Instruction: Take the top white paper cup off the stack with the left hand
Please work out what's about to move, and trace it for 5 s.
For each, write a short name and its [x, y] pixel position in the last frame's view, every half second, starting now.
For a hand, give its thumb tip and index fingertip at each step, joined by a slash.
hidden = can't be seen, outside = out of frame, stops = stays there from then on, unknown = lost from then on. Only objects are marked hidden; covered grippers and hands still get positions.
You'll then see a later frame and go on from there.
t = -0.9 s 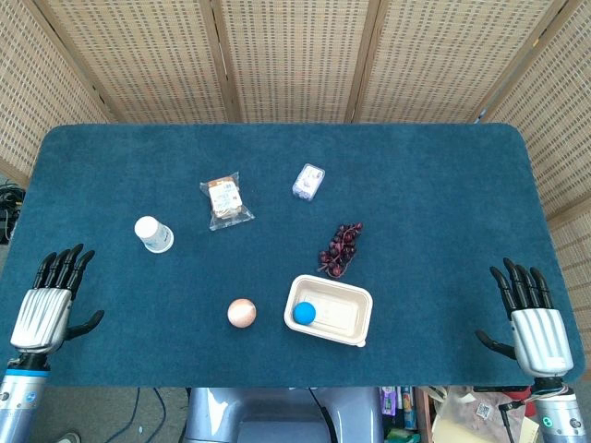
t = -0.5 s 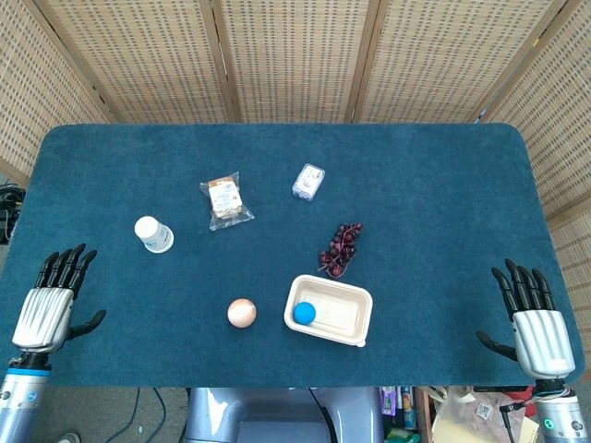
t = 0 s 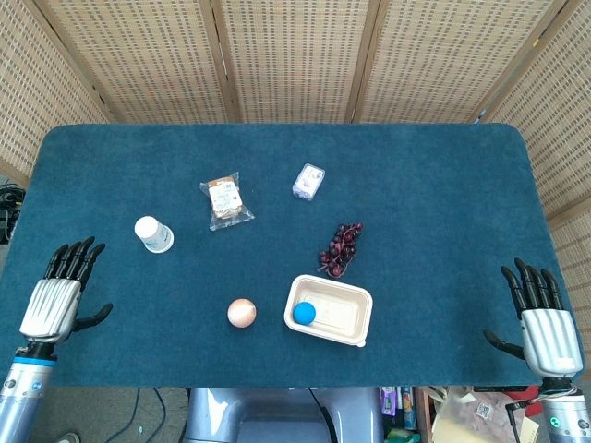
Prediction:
white paper cup: [153, 234] [153, 234] [153, 234] [153, 234] [153, 234] [153, 234] [153, 234] [155, 232] [156, 225] [147, 215] [118, 210]
left robot hand: [111, 305]/[103, 246] [120, 270]/[121, 218] [120, 243]/[122, 199] [131, 235]/[135, 193] [135, 241]/[140, 200] [140, 244]/[145, 206] [144, 244]/[147, 210] [145, 241]/[148, 212] [145, 235]/[149, 207] [135, 226]/[139, 196] [105, 221]/[108, 190]

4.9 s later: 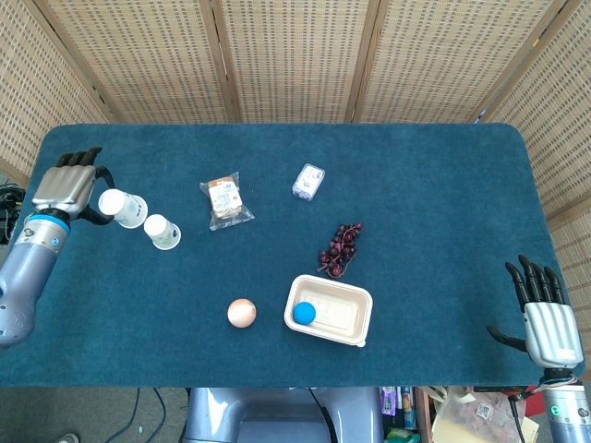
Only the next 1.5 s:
white paper cup: [123, 208] [100, 218] [115, 234] [127, 235]
left robot hand: [109, 220]/[113, 187] [87, 227]/[90, 198] [103, 242]/[105, 215] [116, 243]/[119, 217]

